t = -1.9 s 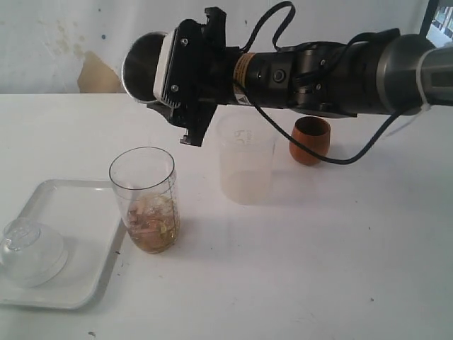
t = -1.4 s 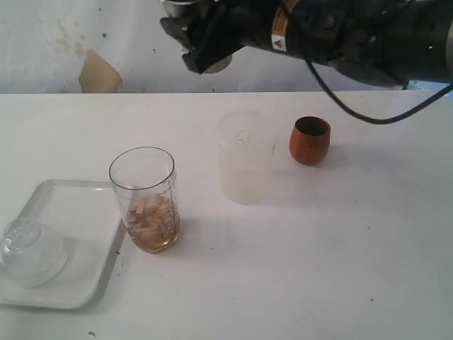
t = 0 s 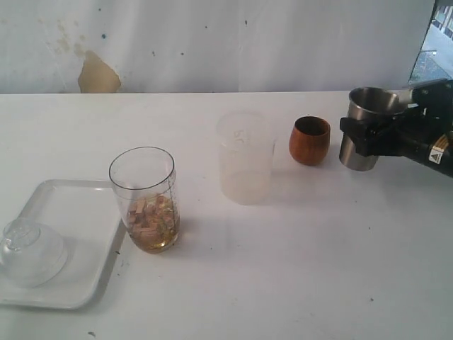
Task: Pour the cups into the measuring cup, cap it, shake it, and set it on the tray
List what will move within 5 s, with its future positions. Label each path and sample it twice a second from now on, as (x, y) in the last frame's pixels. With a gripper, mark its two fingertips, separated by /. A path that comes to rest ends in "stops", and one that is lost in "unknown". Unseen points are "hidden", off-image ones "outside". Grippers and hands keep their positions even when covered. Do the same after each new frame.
steel cup: (367, 128) (349, 146) (323, 162) (316, 167) stops
robot's right gripper: (342, 123)/(374, 112) (329, 145)/(359, 129) (294, 168)/(319, 146) (292, 167)/(317, 145) (291, 166)/(320, 142) (290, 165)/(324, 139) (294, 163)/(326, 133) (297, 119)/(333, 89) (325, 28)/(344, 12) (367, 6)/(367, 5) outside

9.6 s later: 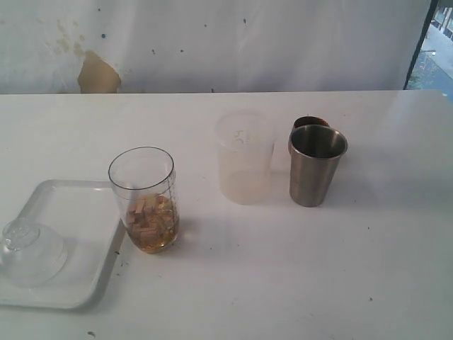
clear dome lid: (33, 254) (33, 254) (33, 254) (33, 254) (33, 254) (33, 254) (34, 251) (36, 247) (38, 244) (40, 239) (33, 183)
robot's left gripper: outside outside outside outside/(18, 219) outside/(49, 224) (3, 223)/(29, 235) (3, 211)/(36, 228) (2, 200)/(40, 220) (6, 210)/(43, 227) (13, 215)/(40, 228) (4, 163)/(33, 175)

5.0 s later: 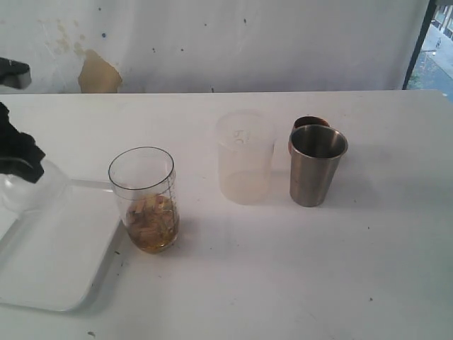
clear dome lid: (33, 183) (65, 134) (107, 115) (137, 142) (135, 157) (137, 158) (141, 158) (144, 159) stops
robot's left gripper: (4, 163)/(33, 175) (2, 65)/(34, 77) (89, 86)/(118, 98) (115, 104)/(142, 122) (110, 132)/(137, 150) (119, 130)/(146, 148) (126, 123)/(150, 142) (127, 130)/(148, 148) (127, 129)/(148, 147) (125, 103)/(140, 117) (143, 127)/(144, 127)

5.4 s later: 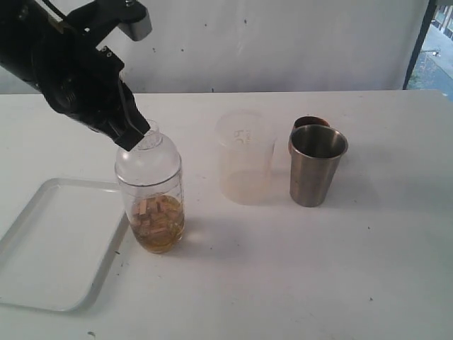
robot's left gripper: (142, 131)/(142, 131) (143, 110)/(143, 110) (141, 133)/(141, 133) (142, 130)/(142, 130) (146, 120)/(146, 120) (65, 9)/(65, 9) (102, 178)/(102, 178) (98, 198)/(150, 247) (123, 193)/(173, 230) (135, 174)/(184, 209) (136, 171)/(185, 209)

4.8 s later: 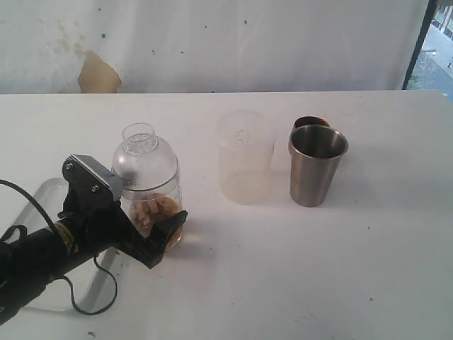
clear measuring shaker cup: (150, 203) (156, 197) (159, 193) (160, 192) (161, 191) (165, 159) (169, 118) (174, 78) (180, 103) (174, 88) (171, 82)
clear dome lid: (144, 159) (151, 153) (154, 150) (155, 148) (156, 148) (163, 114) (173, 72) (183, 30) (205, 74) (214, 73) (216, 83)
robot's left gripper: (137, 177)/(184, 217) (144, 166)/(193, 200) (147, 163)/(195, 197) (148, 162)/(197, 191) (150, 163)/(198, 190) (150, 163)/(199, 190) (157, 151)/(198, 179) (166, 44)/(209, 74) (176, 68)/(201, 107) (184, 50)/(197, 96) (190, 50)/(192, 97)

